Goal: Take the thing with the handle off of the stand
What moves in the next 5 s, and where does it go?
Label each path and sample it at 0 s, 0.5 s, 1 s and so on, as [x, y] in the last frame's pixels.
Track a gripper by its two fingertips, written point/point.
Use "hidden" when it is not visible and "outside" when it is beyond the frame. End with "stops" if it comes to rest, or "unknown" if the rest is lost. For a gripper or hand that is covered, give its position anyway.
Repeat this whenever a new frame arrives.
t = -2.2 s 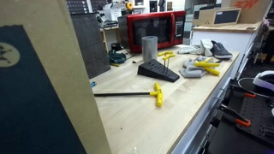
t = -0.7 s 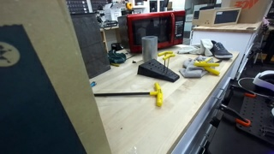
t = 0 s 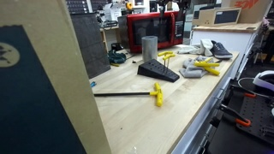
gripper: [178, 20]/[162, 18] [185, 32]/[170, 34] [185, 33]/[171, 36] [184, 38]/[172, 41] [180, 40]/[176, 45] [181, 35]/[183, 42] [176, 39]/[177, 45] [169, 42]/[170, 49] [157, 53]/[157, 61] [155, 55]/[155, 62] [157, 56]/[157, 62]

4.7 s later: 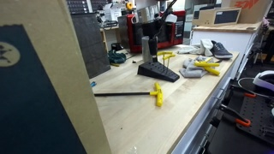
yellow T-handle hex key: [164, 56] [164, 56] [164, 55] [164, 55] [163, 52] [163, 47] [168, 39] [184, 42] [199, 42] [205, 47] [200, 56]
gripper: [156, 55]/[156, 62] [158, 58]/[158, 62] [158, 60]/[158, 61] [157, 60]/[157, 60] [155, 57]/[155, 58] [154, 52]/[154, 53] [159, 43]/[159, 44] [177, 48]/[177, 49] [193, 46]/[193, 47] [200, 46]/[201, 47] [190, 52]/[192, 60]

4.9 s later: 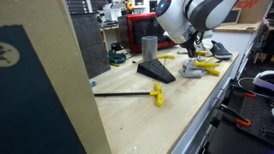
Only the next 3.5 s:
yellow T-handle hex key: [201, 55] [197, 58] [193, 62] [190, 64] stops
gripper: [194, 50]/[196, 56] [179, 46]/[177, 57] [160, 40]/[155, 46] [151, 44]/[148, 48] [156, 50]/[157, 55] [154, 49]/[156, 56] [150, 41]/[145, 47] [156, 39]/[145, 40]

